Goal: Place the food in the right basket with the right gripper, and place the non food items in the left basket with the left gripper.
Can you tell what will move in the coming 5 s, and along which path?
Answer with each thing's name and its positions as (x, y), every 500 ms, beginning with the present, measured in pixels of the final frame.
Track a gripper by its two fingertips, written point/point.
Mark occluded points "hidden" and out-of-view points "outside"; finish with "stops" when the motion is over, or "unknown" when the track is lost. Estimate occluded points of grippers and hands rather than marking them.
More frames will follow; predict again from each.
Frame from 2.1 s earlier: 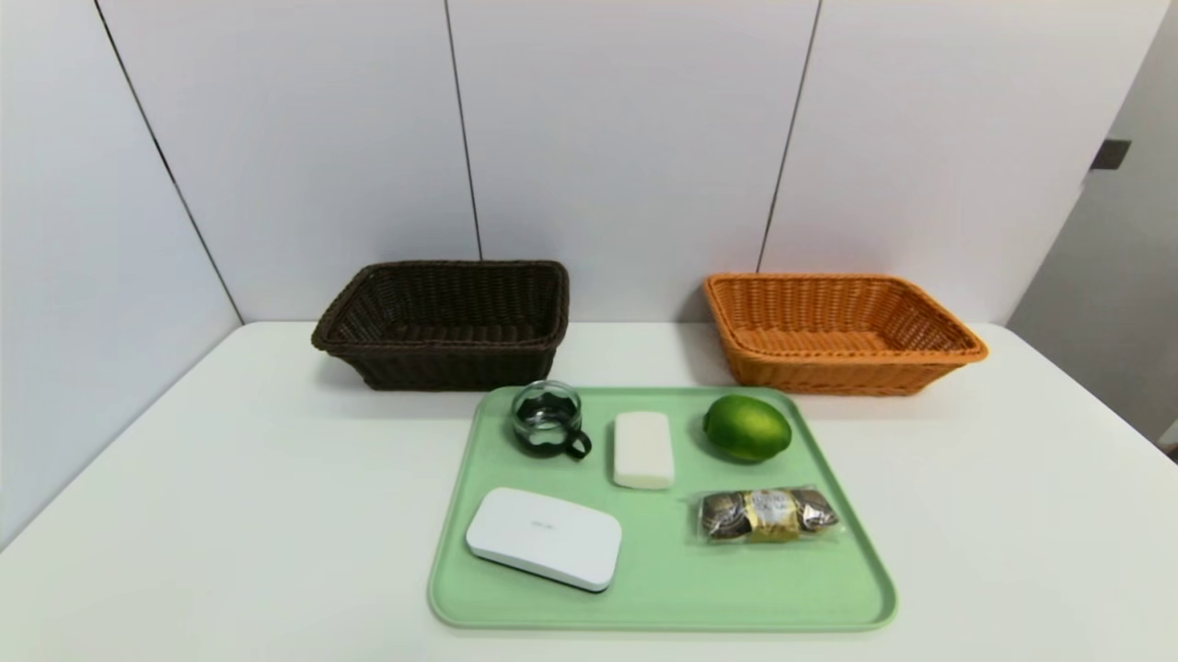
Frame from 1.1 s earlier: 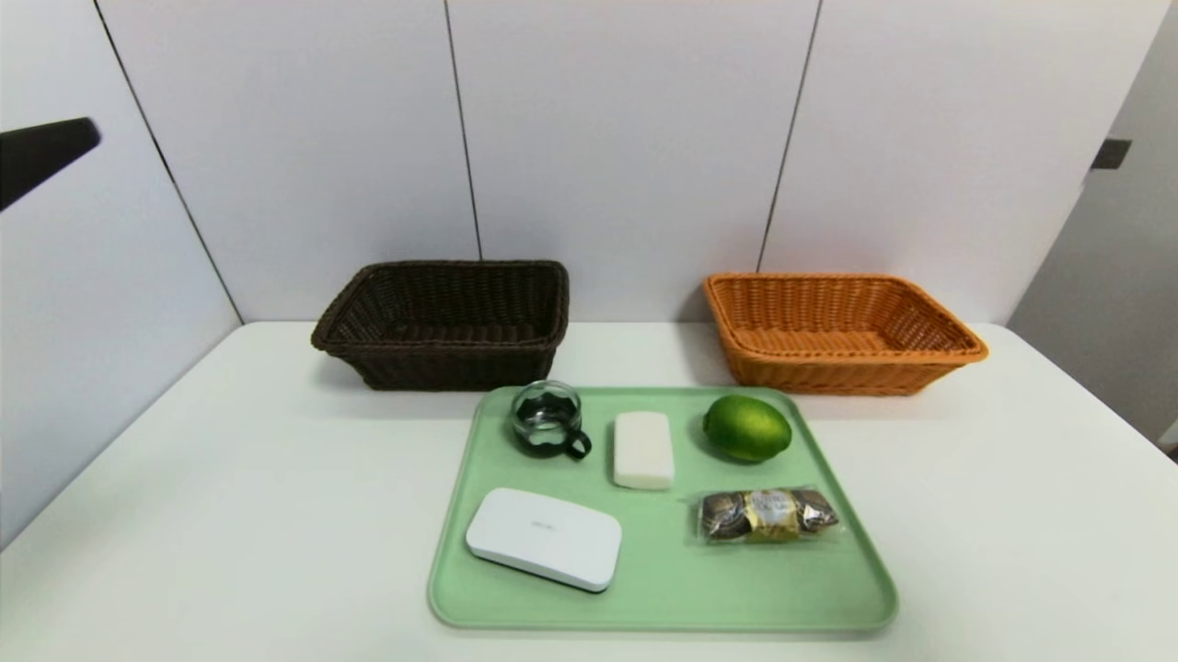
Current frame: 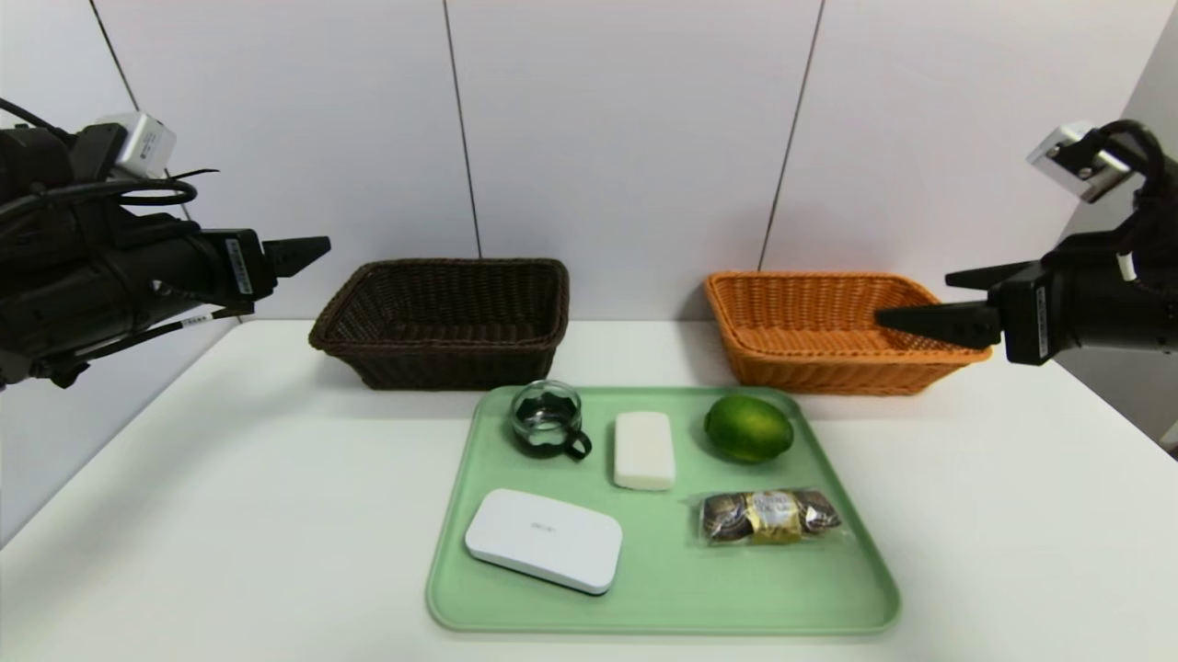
wrapped chocolate pack: (768, 515) (768, 515) (768, 515) (768, 515) (768, 515) (768, 515) (768, 515) (768, 515) (769, 516) (766, 506) (763, 454)
robot's left gripper: (232, 246)/(322, 244) (235, 255)/(325, 255) (245, 255)/(337, 267) (258, 256)/(349, 270) (271, 264)/(359, 278) (277, 271)/(364, 285) (283, 276)/(369, 291) (283, 274)/(369, 289) (287, 269)/(372, 284) stops
robot's right gripper: (889, 325)/(956, 287) (931, 415)/(948, 325) (976, 510)/(912, 382) (884, 505)/(837, 393) (840, 546)/(795, 436) (818, 588)/(772, 474) (788, 585)/(753, 478) (769, 574)/(742, 474) (767, 562)/(747, 488) (752, 531)/(748, 518) (743, 509)/(739, 495)

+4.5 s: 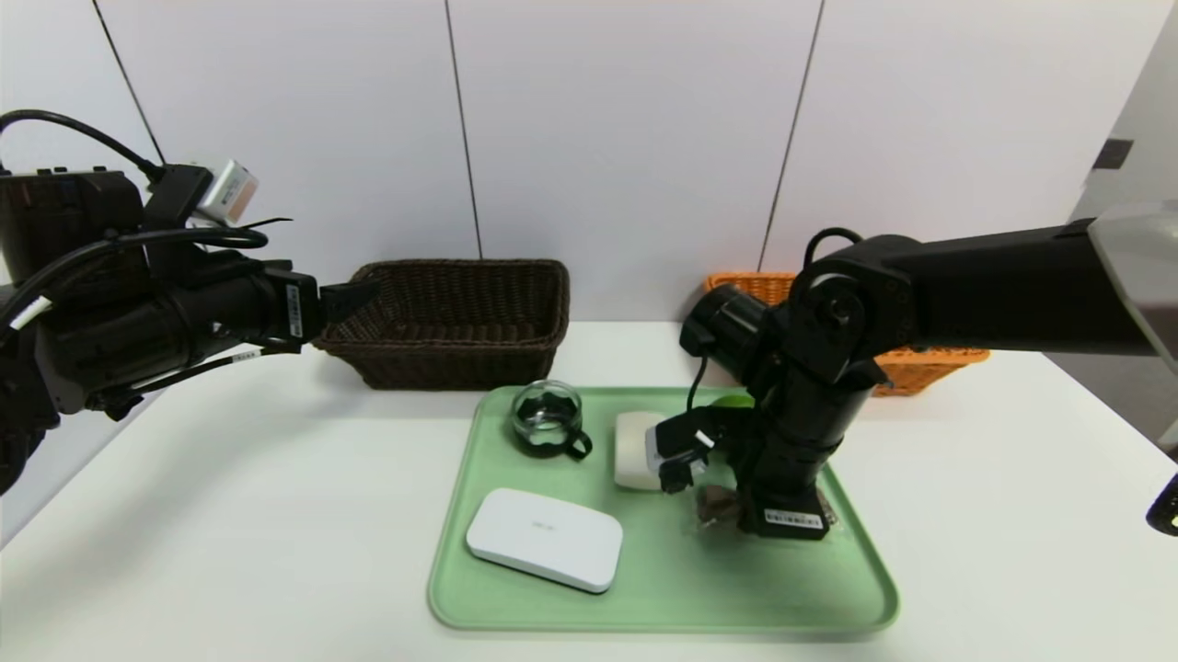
wrapped chocolate pack: (766, 509) (763, 458) (796, 378) (881, 258) (917, 243) (895, 276) (880, 300) (871, 308) (861, 316) (854, 322) (854, 322)
robot's left gripper: (288, 271)/(373, 286) (292, 274)/(376, 288) (295, 273)/(378, 285) (261, 241)/(352, 244) (263, 247)/(354, 250) (276, 251)/(363, 251) (280, 255)/(366, 256) (279, 254)/(366, 254) (270, 246)/(359, 246) (260, 250)/(351, 250) (258, 253)/(349, 254)
robot's right gripper: (752, 532)/(749, 518) (743, 514)/(739, 500) (763, 368)/(764, 354) (858, 226)/(868, 220) (897, 234)/(907, 231) (880, 270)/(889, 268) (869, 293)/(878, 291) (854, 297)/(899, 288) (836, 244)/(901, 225) (828, 389)/(875, 321) (833, 445)/(881, 368)

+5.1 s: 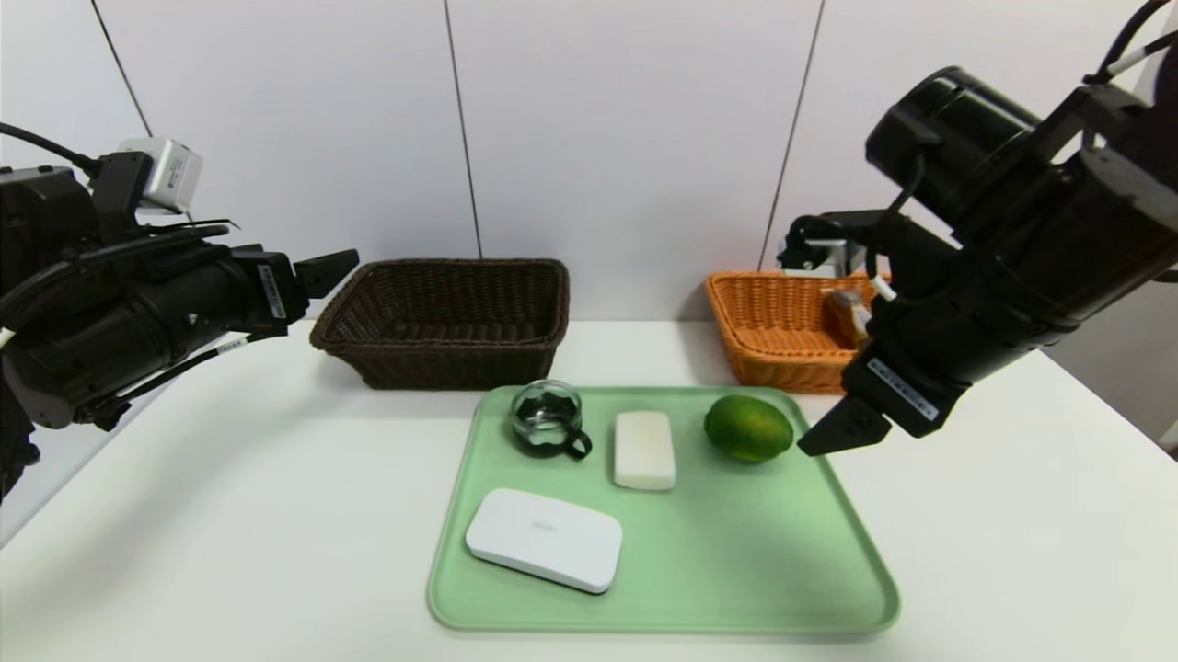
green lime: (747, 428) (747, 428) (747, 428) (747, 428) (747, 428) (747, 428) (747, 428) (750, 429) (762, 402) (790, 296) (871, 245)
robot's right gripper: (815, 450)/(868, 376) (771, 471)/(831, 401) (732, 469)/(788, 404) (737, 462)/(779, 393) (744, 457)/(785, 392) (728, 460)/(768, 397) (719, 460)/(759, 399) (724, 451)/(750, 413) (724, 440)/(748, 403) (745, 315)/(780, 280) (829, 252)/(872, 231)

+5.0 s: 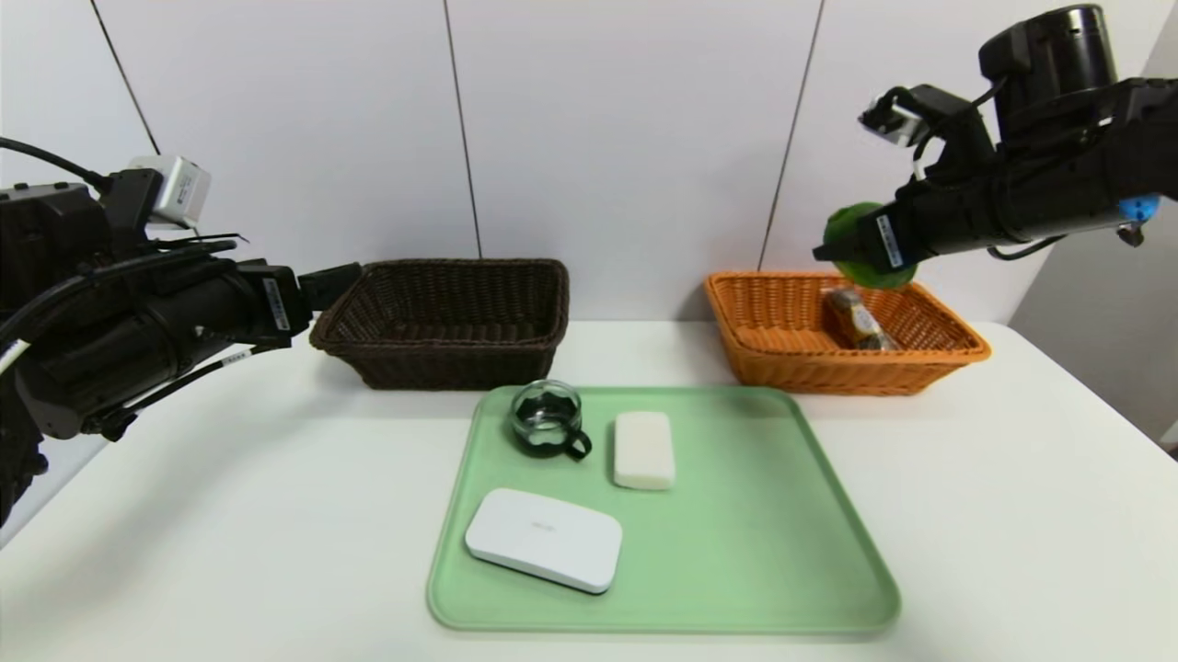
green lime: (871, 245) (822, 273) (815, 314) (810, 318) (805, 321) stops
robot's left gripper: (263, 270)/(352, 270) (260, 269)/(350, 270) (257, 265)/(348, 266) (256, 265)/(348, 266) (251, 270)/(343, 269) (248, 285)/(340, 282) (363, 294)/(448, 331) (478, 317)/(493, 375) (468, 452)/(467, 455) (500, 419)/(493, 487) (539, 437)/(522, 543)
robot's right gripper: (829, 252)/(872, 231) (795, 277)/(832, 261) (790, 318)/(824, 303) (785, 320)/(833, 300) (796, 292)/(857, 270) (874, 299)/(960, 276) (969, 395)/(1071, 364) (1002, 467)/(1095, 425) (1009, 498)/(1096, 448) (1012, 511)/(1099, 458) (1013, 514)/(1098, 458)

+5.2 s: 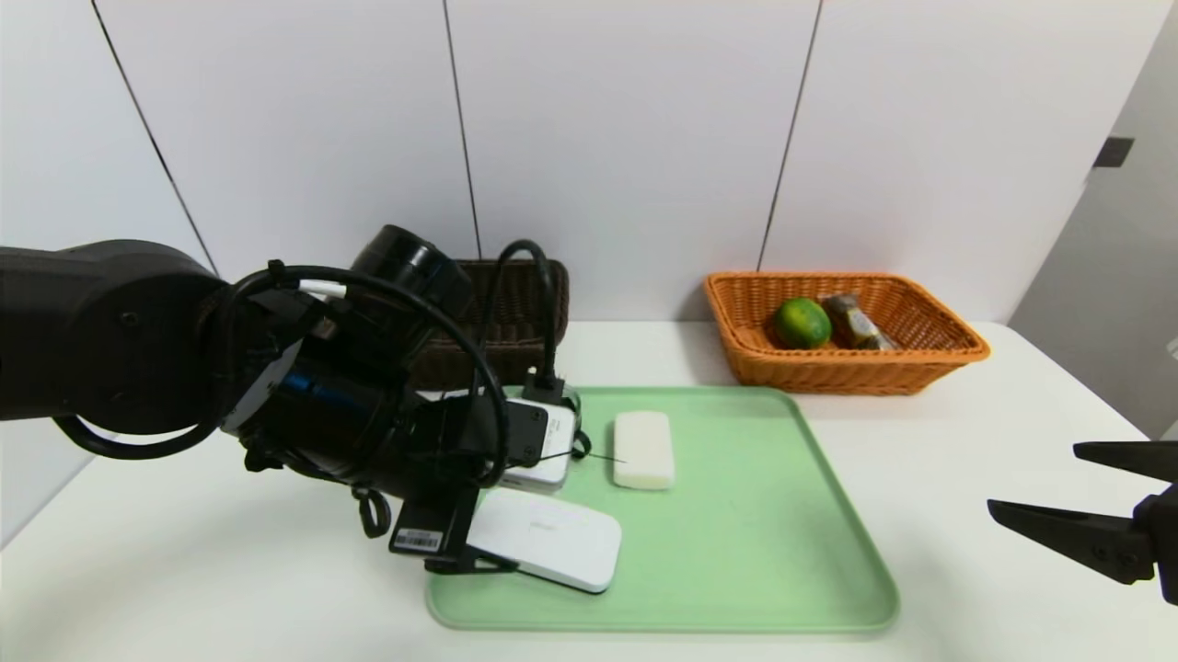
flat white case: (543, 539) (543, 539) (543, 539) (543, 539) (543, 539) (543, 539) (543, 539) (543, 532) (535, 501) (477, 373) (418, 245)
robot's left gripper: (537, 450)/(514, 565) (534, 471)/(502, 595) (541, 470)/(512, 591) (538, 473)/(510, 592) (540, 480)/(514, 596) (550, 485)/(528, 597) (554, 488)/(534, 597) (545, 508)/(534, 571) (546, 486)/(540, 550) (542, 304)/(573, 348) (405, 234)/(455, 235)
robot's right gripper: (1012, 516)/(1095, 459) (1009, 517)/(1088, 459) (1013, 516)/(1089, 456) (1019, 517)/(1092, 455) (1025, 523)/(1097, 460) (1033, 536)/(1102, 468) (1036, 537)/(1104, 468) (1039, 540)/(1107, 470) (1034, 552)/(1101, 485) (1017, 575)/(1086, 513) (963, 443)/(1041, 404)

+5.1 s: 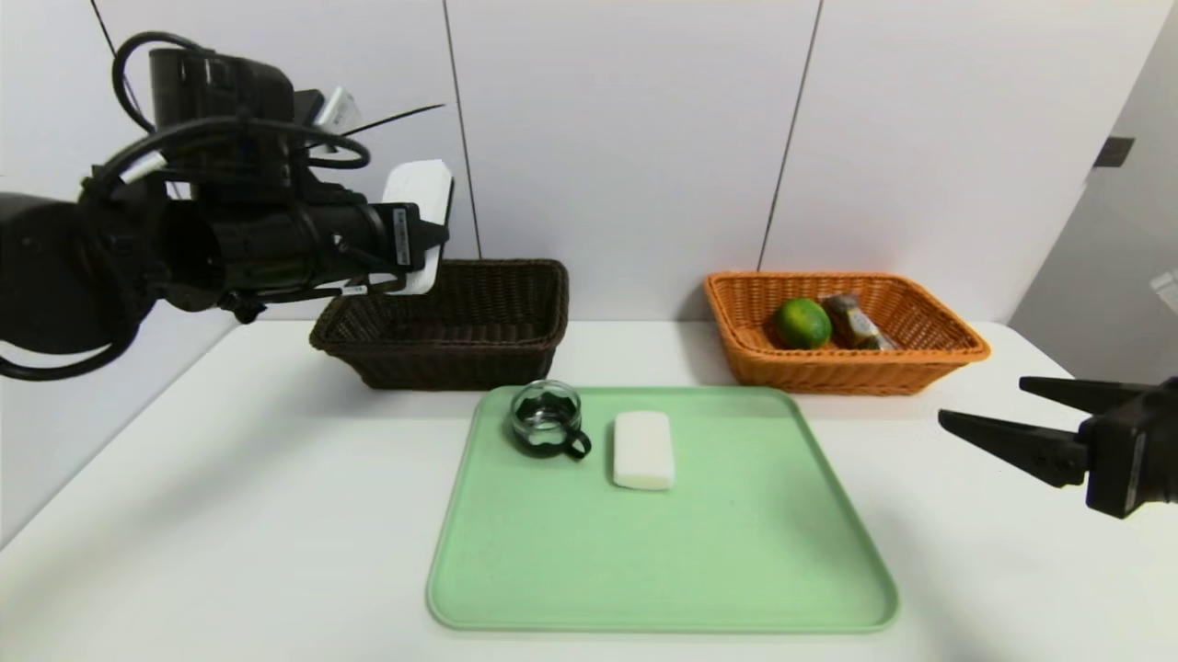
flat white case: (410, 228) (394, 227) (416, 265) (417, 289) (419, 313) (420, 333) stops
robot's left gripper: (391, 234)/(441, 233) (376, 237)/(423, 230) (399, 269)/(441, 267) (400, 289)/(440, 288) (386, 284)/(444, 282) (359, 215)/(434, 208) (364, 294)/(451, 275) (406, 376)/(493, 363) (471, 422)/(553, 419) (486, 446)/(564, 447) (504, 445)/(583, 449)
robot's right gripper: (957, 425)/(1036, 391) (946, 385)/(1030, 363) (947, 391)/(1032, 370) (949, 398)/(1034, 377) stops

